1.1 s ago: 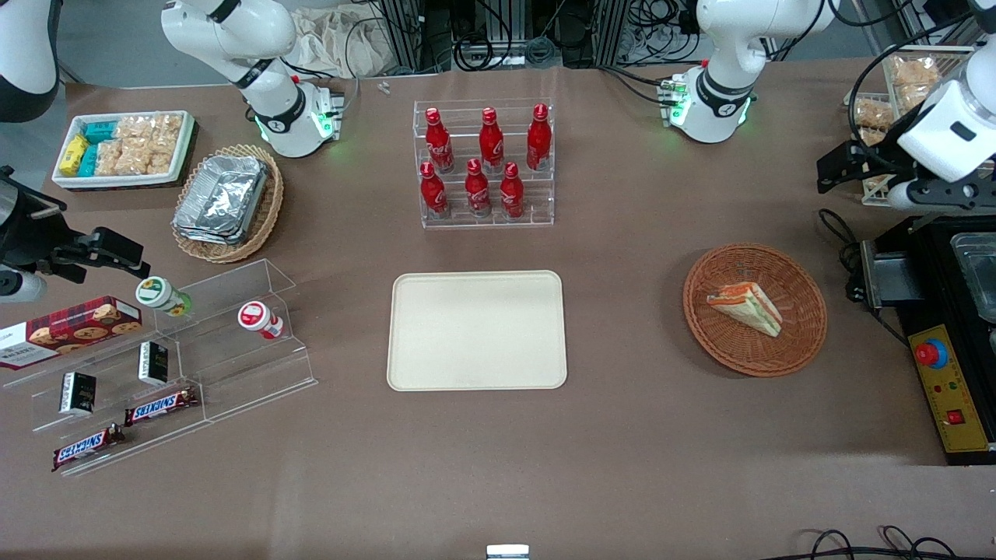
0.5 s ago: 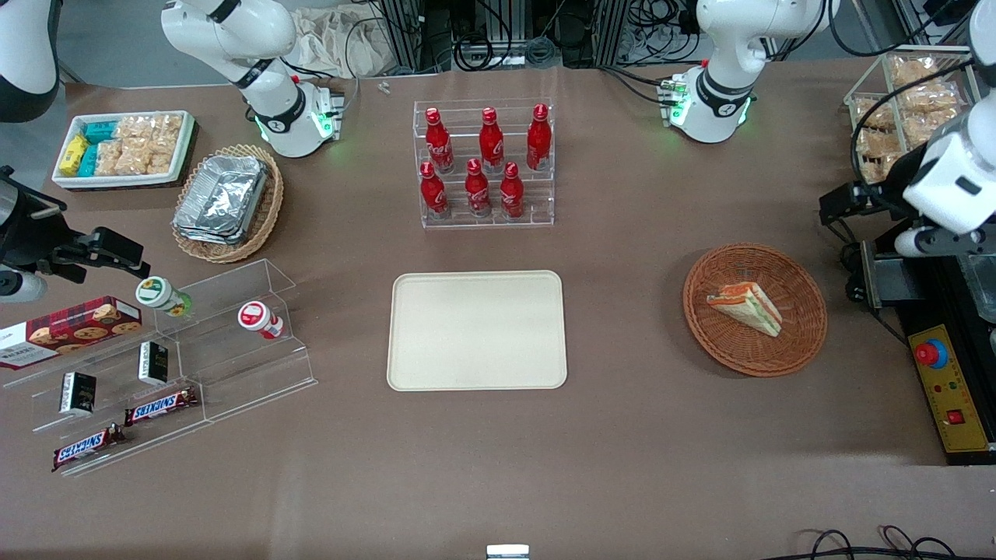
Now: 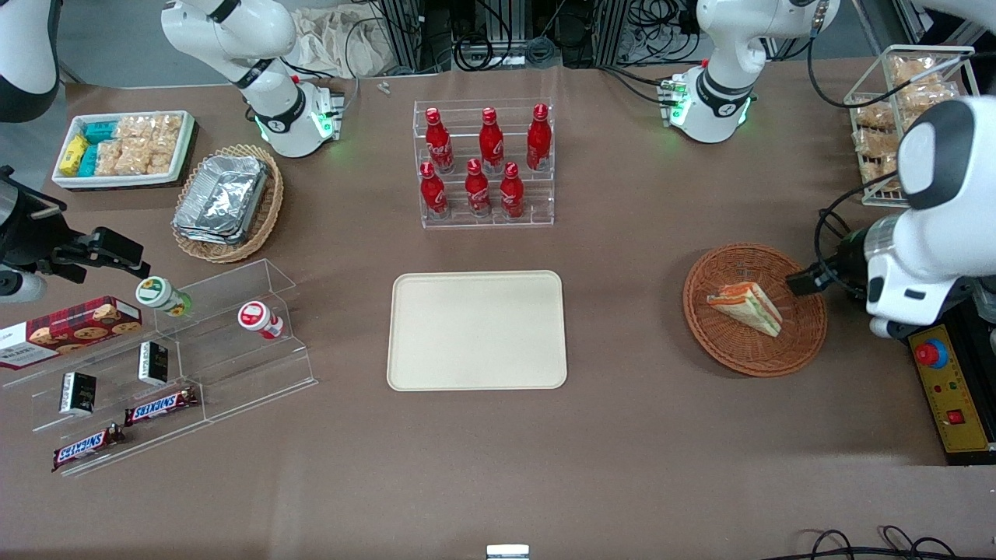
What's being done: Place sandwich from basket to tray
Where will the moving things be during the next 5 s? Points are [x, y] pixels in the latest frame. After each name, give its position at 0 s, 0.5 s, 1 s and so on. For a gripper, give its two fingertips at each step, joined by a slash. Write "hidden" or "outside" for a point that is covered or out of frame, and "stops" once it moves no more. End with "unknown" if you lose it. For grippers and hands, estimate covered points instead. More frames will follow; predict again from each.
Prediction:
triangular sandwich: [747, 306] [747, 306] [747, 305] [747, 303] [751, 300] [746, 290] [671, 277] [579, 298] [540, 323] [540, 320] hidden
gripper: [793, 283]/[838, 254] [763, 317]/[791, 280] [756, 315]/[777, 278] [750, 312]/[768, 277] [748, 308]/[755, 293] [758, 290]/[765, 284] [662, 257]/[671, 255] [565, 268]/[574, 269] [537, 309]/[545, 311] [529, 315]/[552, 313] [533, 324]/[577, 316]

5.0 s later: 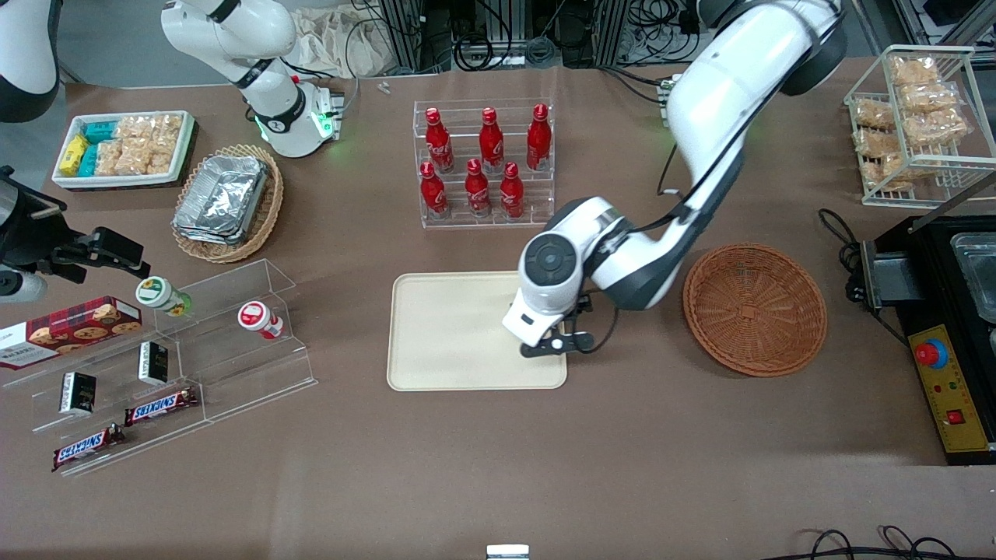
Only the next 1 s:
gripper: [531, 324]/[575, 316] [645, 292]/[701, 286] [765, 232]/[828, 229]

